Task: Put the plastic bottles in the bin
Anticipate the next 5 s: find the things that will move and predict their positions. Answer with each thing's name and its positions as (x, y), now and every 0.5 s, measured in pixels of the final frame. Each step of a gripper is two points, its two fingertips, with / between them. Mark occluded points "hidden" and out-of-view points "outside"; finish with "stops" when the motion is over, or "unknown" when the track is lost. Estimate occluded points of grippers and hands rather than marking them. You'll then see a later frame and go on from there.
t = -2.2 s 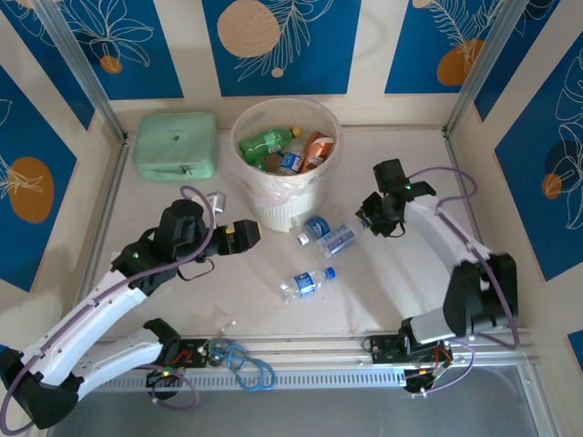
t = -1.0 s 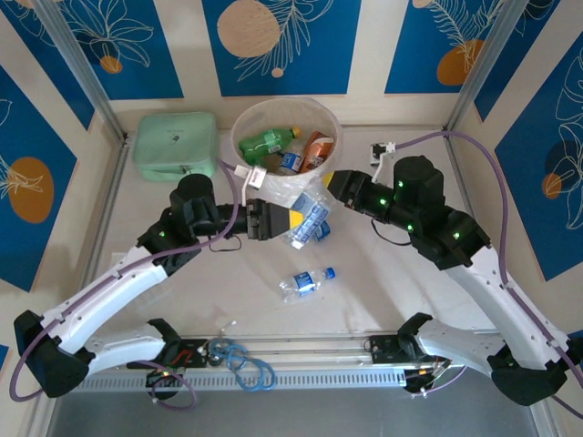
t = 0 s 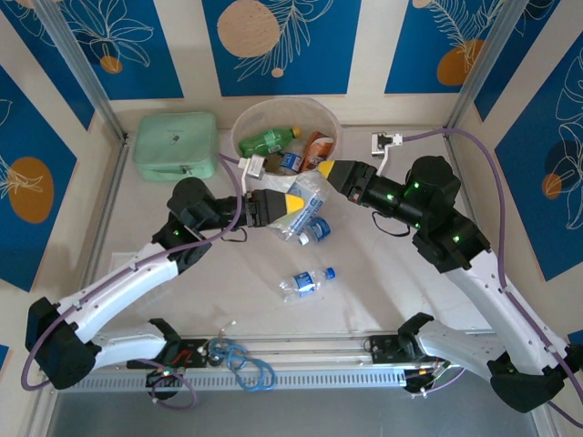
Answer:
clear water bottle with blue cap: (302, 204) (283, 171) (263, 114) (272, 134) (275, 144) (275, 149) stops
robot's left gripper: (303, 202)/(301, 201) (277, 170)/(281, 166) (256, 119)/(273, 124) (260, 137)/(277, 149) (264, 124)/(285, 140) (255, 129)/(285, 147) (211, 190)/(240, 197) (258, 248)/(280, 261) (282, 264)/(302, 284) (287, 265)/(307, 288) (291, 272)/(308, 292)
robot's right gripper: (322, 166)/(326, 168) (363, 163)/(377, 177) (373, 192)/(387, 207) (372, 199)/(386, 215) (372, 203)/(385, 219) (374, 203)/(387, 218) (361, 213)/(376, 227) (359, 228)/(374, 243) (368, 229)/(381, 245) (366, 233)/(380, 251) (364, 237)/(378, 255)

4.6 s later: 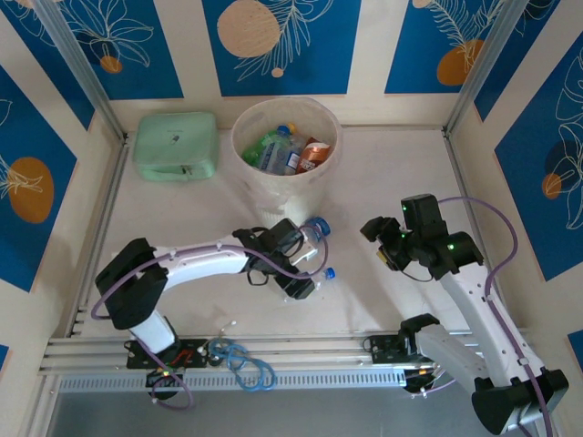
clear Pepsi bottle with blue cap: (305, 284) (305, 284) (304, 285) (302, 287) (302, 287) (302, 287) (301, 288) (300, 290) (300, 280) (296, 241) (285, 189)
robot's left gripper: (288, 267)/(307, 289) (292, 273)/(308, 292) (297, 278)/(311, 293) (300, 272)/(312, 285) (285, 249)/(303, 267) (260, 229)/(287, 246) (256, 234)/(284, 250) (257, 240)/(284, 256) (257, 242)/(285, 256) (267, 232)/(291, 247) (220, 196)/(249, 200)
robot's right gripper: (366, 234)/(380, 251) (364, 238)/(378, 255) (364, 237)/(377, 255) (364, 237)/(378, 255) (349, 245)/(364, 260) (325, 259)/(339, 271) (318, 268)/(332, 279) (319, 272)/(327, 279) (317, 257)/(324, 263) (310, 219)/(318, 223) (313, 146)/(321, 151)

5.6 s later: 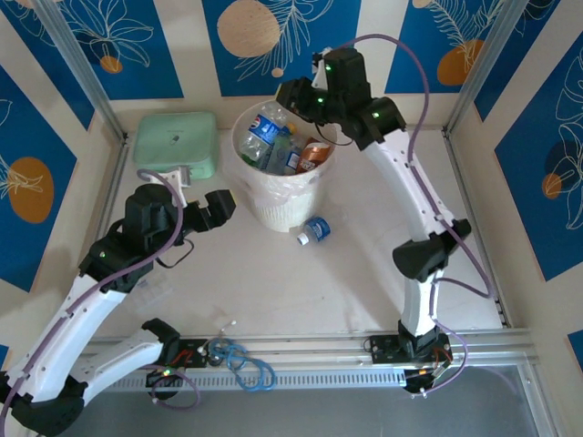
clear Pepsi bottle with blue cap: (264, 130) (263, 137) (253, 141) stops
blue-label bottle with white cap: (320, 227) (320, 227) (320, 227) (322, 229) (330, 239) (332, 241) (331, 239) (334, 239) (339, 238) (339, 216) (310, 159)
robot's left gripper: (199, 202)/(229, 195) (206, 210)/(236, 204) (207, 209)/(236, 203) (212, 216)/(239, 210) (214, 214)/(240, 209) (222, 217)/(246, 213) (232, 222)/(254, 219) (235, 224)/(257, 221) (239, 224)/(260, 222) (252, 221)/(269, 220) (243, 220)/(262, 217)
robot's right gripper: (281, 95)/(289, 100) (276, 98)/(291, 106) (291, 102)/(302, 107) (344, 170)/(361, 182) (352, 200)/(366, 215) (348, 222)/(365, 239) (340, 224)/(356, 239) (337, 224)/(350, 236) (344, 220)/(357, 230) (347, 199)/(361, 208) (311, 126)/(326, 133)

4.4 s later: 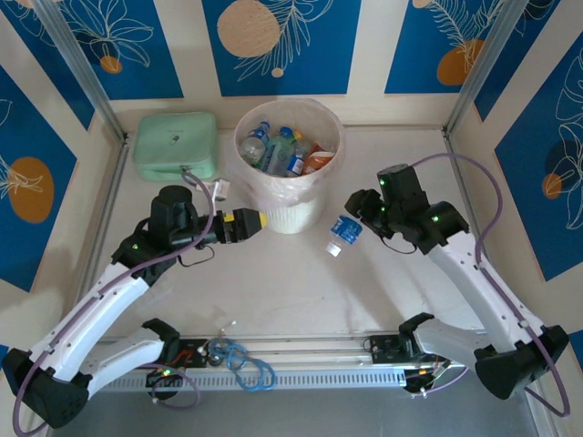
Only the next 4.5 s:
blue-label bottle with white cap: (346, 229) (312, 164) (303, 137) (297, 147) stops
robot's left gripper: (248, 221)/(266, 219) (245, 219)/(264, 217) (240, 221)/(261, 217) (239, 221)/(260, 217) (237, 219)/(258, 215) (235, 219)/(257, 215) (206, 203)/(235, 197) (167, 207)/(204, 206) (153, 216)/(186, 212) (172, 211)/(203, 211)
robot's right gripper: (352, 206)/(366, 216) (315, 138)/(331, 145) (307, 102)/(322, 111) (302, 110)/(324, 122) (299, 113)/(309, 117) (291, 121)/(301, 124) (300, 121)/(324, 125) (380, 226)/(413, 237) (397, 235)/(429, 246) (372, 205)/(402, 206)

